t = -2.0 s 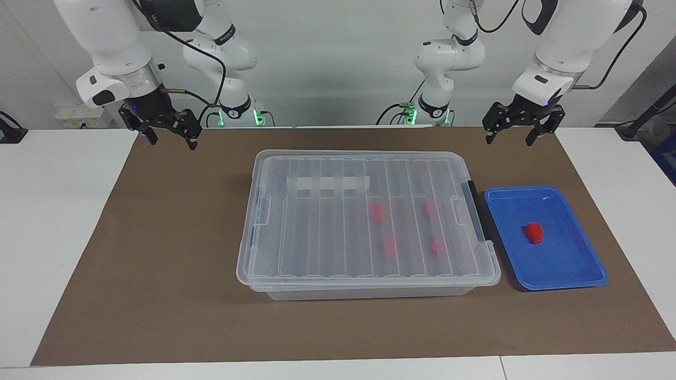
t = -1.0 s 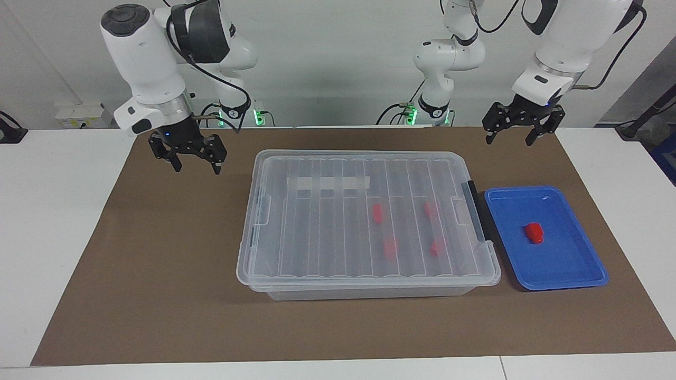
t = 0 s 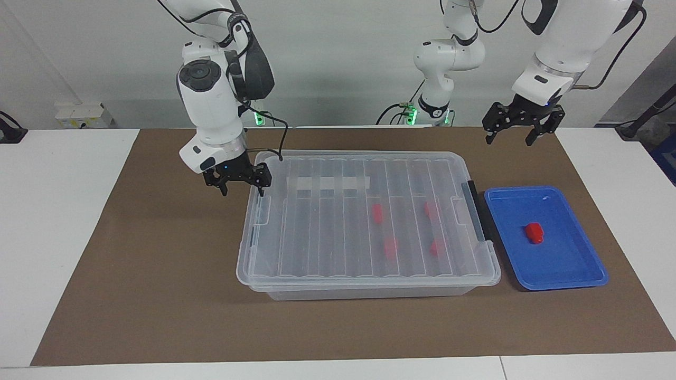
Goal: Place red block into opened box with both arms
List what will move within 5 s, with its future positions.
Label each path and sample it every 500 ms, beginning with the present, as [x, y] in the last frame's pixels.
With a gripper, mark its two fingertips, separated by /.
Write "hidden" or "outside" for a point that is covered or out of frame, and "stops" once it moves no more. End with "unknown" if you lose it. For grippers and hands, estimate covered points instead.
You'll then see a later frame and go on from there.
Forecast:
clear plastic lid: [364, 215] [364, 215] [359, 215] [326, 215] [297, 215] [277, 215] stops
robot's left gripper: [491, 141]/[528, 142] [491, 141]/[528, 142] [491, 141]/[528, 142] [491, 141]/[528, 142] [491, 141]/[528, 142] [491, 141]/[528, 142] [491, 141]/[528, 142] [496, 146]/[532, 145] [523, 176]/[556, 173] [518, 207]/[547, 203] [518, 228]/[546, 225]
robot's right gripper: [227, 193]/[261, 194] [227, 192]/[260, 193] [216, 193]/[249, 194] [184, 198]/[219, 195] [155, 200]/[190, 193] [140, 201]/[175, 191] [135, 199]/[171, 189] [150, 179]/[187, 176] [175, 162]/[213, 165] [166, 141]/[205, 146] [163, 141]/[201, 146]

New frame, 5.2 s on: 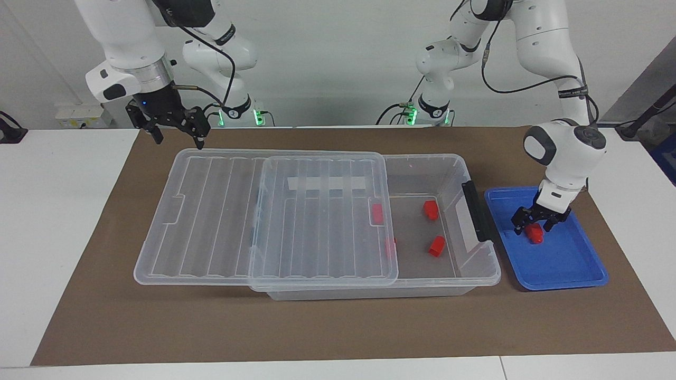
red block: [534, 232] [534, 232] [535, 231] [527, 214] [463, 196] [444, 207] [425, 211] [413, 222] stops
robot's left gripper: [521, 233]/[548, 229] [526, 234]/[550, 231] [530, 234]/[540, 233] [524, 213]/[534, 211] [447, 195]/[457, 190] [436, 211]/[444, 206] [415, 214]/[424, 210] [407, 228]/[415, 223] [410, 228]/[418, 223] stops
robot's right gripper: [161, 141]/[200, 146] [162, 140]/[200, 145] [162, 140]/[200, 145] [162, 140]/[200, 145] [162, 140]/[200, 145] [162, 140]/[200, 145] [162, 140]/[200, 145] [165, 161]/[194, 165] [162, 194]/[162, 194] [146, 210]/[146, 211] [147, 215]/[147, 215]

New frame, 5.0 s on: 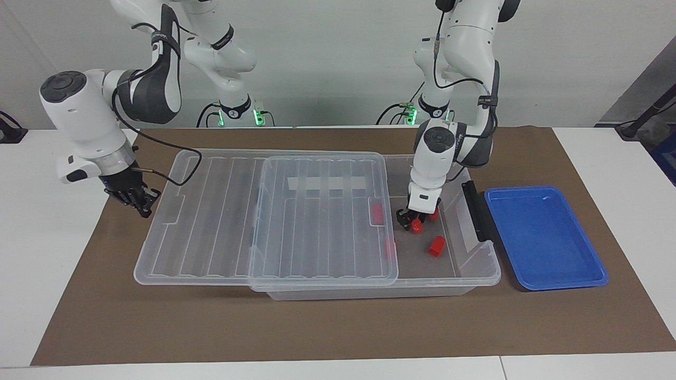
clear plastic lid: [272, 215] [273, 215] [277, 215] [298, 215] [327, 215] [358, 215] [362, 215] stops
robot's left gripper: [407, 230]/[421, 222] [410, 225]/[429, 214] [423, 200]/[447, 186] [464, 177]/[495, 167] [545, 167]/[581, 165] [509, 173]/[548, 177] [514, 142]/[556, 147] [508, 144]/[547, 151] stops
robot's right gripper: [147, 215]/[147, 215] [150, 215]/[150, 215] [155, 215]/[156, 215] [177, 213]/[178, 213] [208, 211]/[209, 211] [239, 205]/[239, 205] [242, 205]/[242, 205] [244, 204]/[245, 204] [233, 194]/[233, 194] [174, 179]/[200, 181] [152, 145]/[190, 148]

